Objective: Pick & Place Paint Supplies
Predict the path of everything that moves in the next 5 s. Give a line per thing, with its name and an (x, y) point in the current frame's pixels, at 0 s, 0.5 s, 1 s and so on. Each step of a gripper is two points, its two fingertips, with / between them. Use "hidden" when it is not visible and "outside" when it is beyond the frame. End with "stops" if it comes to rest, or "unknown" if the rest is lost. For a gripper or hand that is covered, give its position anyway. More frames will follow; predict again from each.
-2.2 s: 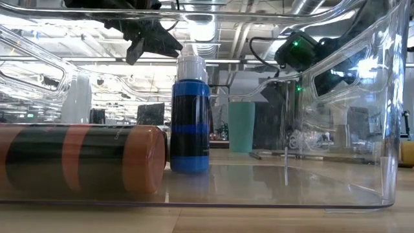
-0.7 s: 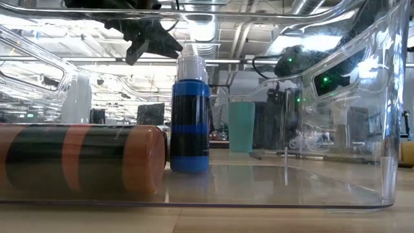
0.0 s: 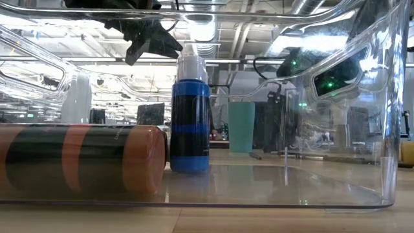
thin dark paintbrush: (281, 154) (281, 154) (281, 153) (282, 126) (274, 90) (266, 75) (257, 61) (246, 74) (243, 83) (241, 98) (241, 99)
robot's left gripper: (179, 54)/(179, 54) (179, 54)/(179, 54) (179, 54)/(179, 54) (179, 53)/(179, 53) (179, 53)/(180, 53) (179, 53)/(179, 53) (179, 54)/(179, 54) (163, 84)/(163, 84) (170, 73)/(170, 73) stops
robot's right gripper: (270, 164)/(276, 165) (274, 164)/(276, 164) (275, 164)/(275, 164) (267, 142)/(267, 142) (260, 107)/(260, 107) (255, 62)/(255, 62) (252, 48)/(252, 48) (244, 60)/(244, 60) (241, 66)/(241, 66) (238, 83)/(238, 83) (238, 84)/(238, 84)

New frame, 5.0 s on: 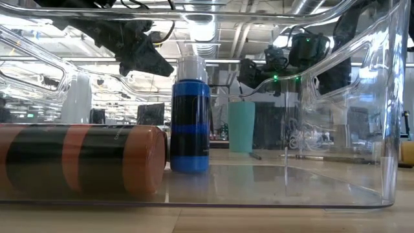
robot's left gripper: (170, 73)/(171, 73) (160, 93)/(160, 93) (165, 49)/(165, 49) outside outside outside outside outside outside outside outside
robot's right gripper: (238, 84)/(238, 84) (235, 82)/(238, 84) (250, 24)/(252, 28) outside outside outside (293, 51)/(295, 56) (280, 96)/(281, 99) (285, 138)/(286, 139) (269, 140)/(271, 140) (281, 105)/(285, 108)

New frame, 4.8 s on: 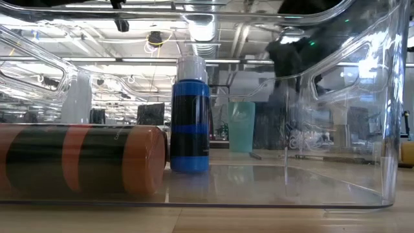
robot's left gripper: outside (170, 2)/(170, 2) (176, 25)/(176, 25) (174, 33)/(174, 33) (174, 33)/(174, 33) (174, 33)/(174, 33) (174, 33)/(174, 33) (174, 33)/(174, 33) (174, 33)/(174, 33) (174, 34)/(174, 34) (169, 45)/(169, 45)
robot's right gripper: (268, 114)/(273, 117) (278, 94)/(281, 97) (293, 136)/(295, 136) (288, 135)/(288, 135) (280, 157)/(280, 156) (284, 163)/(285, 162) (290, 170)/(291, 169) (290, 168)/(290, 168) (279, 156)/(279, 156) (274, 152)/(274, 152) (280, 154)/(283, 153)

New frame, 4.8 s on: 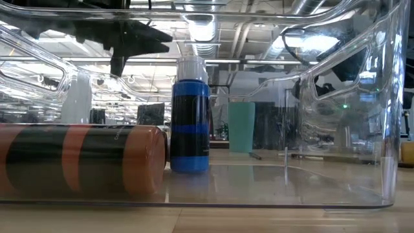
paintbrush with pale tip: (307, 156) (307, 156) (305, 156) (303, 155) (300, 155) (296, 156) (292, 156) stops
robot's right gripper: (277, 154)/(278, 154) (288, 155)/(291, 154) (294, 168)/(296, 167) (292, 162)/(292, 162) (281, 147)/(281, 147) (278, 150)/(278, 150) (283, 154)/(285, 155) (281, 115)/(286, 123) (262, 93)/(268, 99) (271, 127)/(275, 130) (277, 126)/(279, 129)

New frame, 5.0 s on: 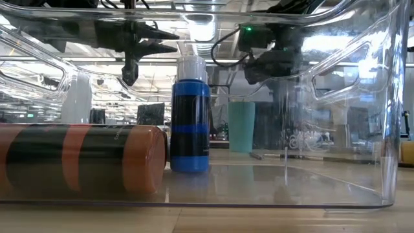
robot's left gripper: (177, 46)/(177, 46) (174, 30)/(174, 30) (176, 36)/(176, 36) (176, 35)/(176, 34) (173, 30)/(173, 30) (172, 25)/(172, 25) (171, 19)/(171, 19) (170, 16)/(170, 16) (169, 15)/(169, 14) (168, 13)/(168, 13) (166, 7)/(166, 7)
robot's right gripper: (277, 126)/(279, 129) (293, 128)/(293, 131) (263, 115)/(266, 119) (266, 111)/(272, 115) (262, 109)/(265, 112) (268, 122)/(272, 125) (268, 152)/(272, 152) (260, 150)/(264, 150) (257, 150)/(261, 149) (256, 150)/(260, 149) (272, 148)/(274, 147)

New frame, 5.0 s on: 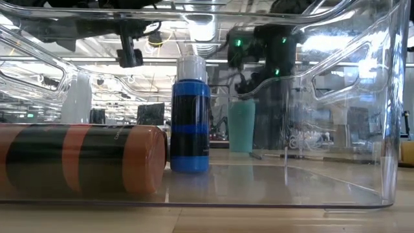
paintbrush with pale tip: (290, 156) (290, 156) (290, 156) (290, 156) (290, 156) (290, 156) (290, 155) (287, 151) (285, 147) (281, 141) (279, 138)
robot's right gripper: (272, 148)/(274, 147) (265, 150)/(268, 149) (265, 155)/(268, 154) (264, 158)/(268, 157) (263, 163)/(266, 162) (269, 165)/(270, 164) (272, 164)/(272, 164) (263, 152)/(263, 152) (258, 143)/(258, 143) (250, 129)/(250, 129) (247, 122)/(247, 122)

